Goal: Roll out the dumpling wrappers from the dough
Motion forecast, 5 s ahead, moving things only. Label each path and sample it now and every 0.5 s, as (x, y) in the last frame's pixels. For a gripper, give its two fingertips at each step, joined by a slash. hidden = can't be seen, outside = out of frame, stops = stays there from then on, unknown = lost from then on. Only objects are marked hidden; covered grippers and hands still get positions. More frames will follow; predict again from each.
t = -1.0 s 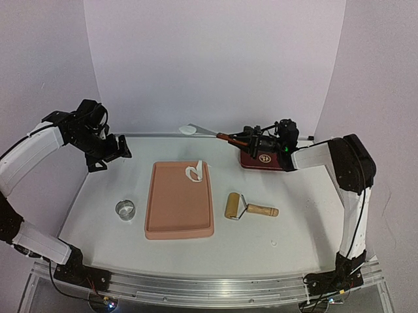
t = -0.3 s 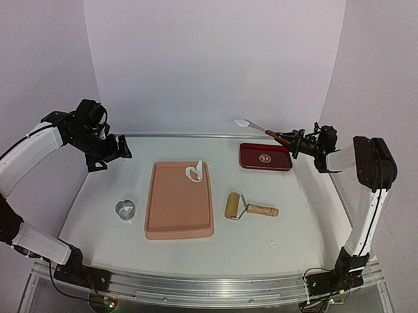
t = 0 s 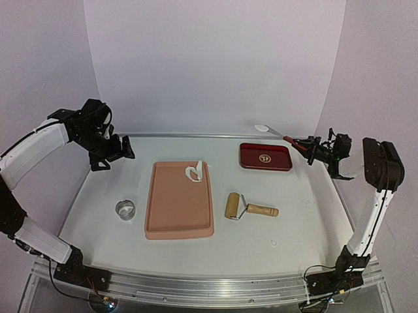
metal scraper with wooden handle: (281, 136) (283, 154) (291, 160) (295, 149) (299, 174) (300, 191) (298, 197) (297, 204) (296, 209) stops
round white dumpling wrapper: (261, 128) (262, 148) (262, 156) stops
left gripper: (110, 168)/(135, 158) (117, 163)/(141, 154) (119, 164)/(142, 155) (120, 163)/(143, 153) (120, 168)/(144, 158) (120, 171)/(143, 161) (119, 173)/(142, 162) (118, 178)/(141, 166) (117, 181)/(139, 169) (115, 180)/(138, 168) (112, 172)/(136, 159)
right gripper: (293, 140)/(291, 145) (293, 156)/(292, 161) (300, 160)/(299, 165) (305, 147)/(304, 154) (308, 171)/(310, 177) (309, 190)/(311, 197) (307, 197)/(310, 209) (307, 207)/(314, 223) (307, 213)/(318, 232) (307, 197)/(321, 217) (316, 136)/(327, 161)

